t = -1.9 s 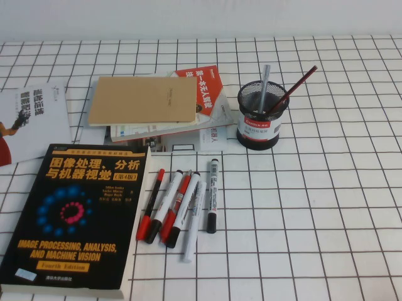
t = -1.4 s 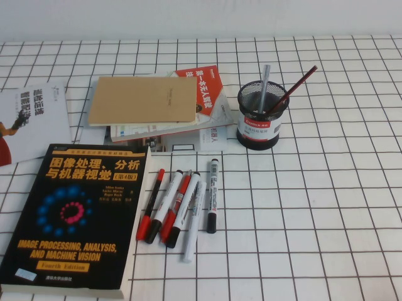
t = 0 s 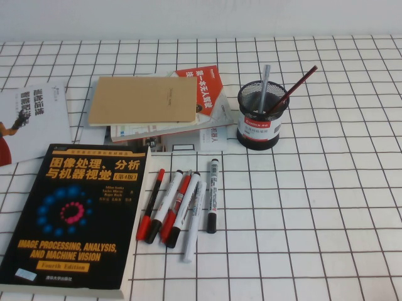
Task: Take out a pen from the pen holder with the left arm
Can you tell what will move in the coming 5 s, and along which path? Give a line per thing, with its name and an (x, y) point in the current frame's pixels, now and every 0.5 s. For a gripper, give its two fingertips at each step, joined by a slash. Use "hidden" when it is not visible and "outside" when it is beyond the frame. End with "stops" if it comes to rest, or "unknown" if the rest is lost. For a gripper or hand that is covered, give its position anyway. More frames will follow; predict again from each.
red pencil with eraser: (283, 99) (283, 99) (283, 99) (283, 99) (283, 99) (283, 99) (283, 99) (283, 99) (288, 76) (295, 38) (303, 0)
black robot gripper: outside outside outside (98, 117)/(91, 109) (214, 74)/(205, 67) (290, 80)/(276, 71) (316, 84)/(301, 73) (316, 87)/(302, 76) outside outside outside

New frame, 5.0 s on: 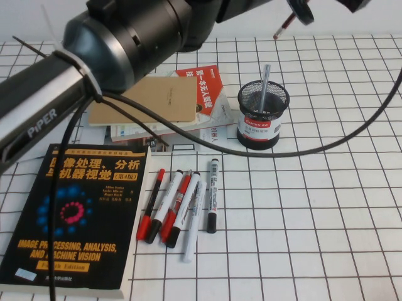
red pencil with eraser: (306, 1) (192, 114) (160, 153) (180, 167) (170, 176) (160, 214) (169, 212) stops
black robot gripper: outside (229, 92)/(225, 87) (186, 127)/(181, 123) (198, 141)/(192, 138) (191, 150)/(185, 147) (176, 175)/(170, 173) (184, 174)/(176, 172) (191, 165)/(176, 162) (150, 111)/(141, 102) (89, 176)/(84, 166) (73, 246)/(67, 238)

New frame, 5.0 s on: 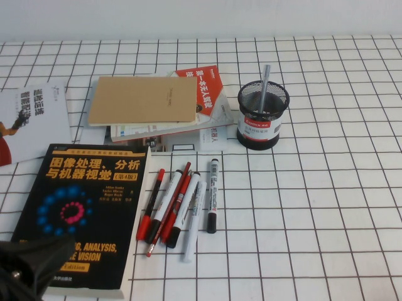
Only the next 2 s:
black robot gripper: (75, 246)/(69, 238) (41, 254)/(35, 247) outside outside outside

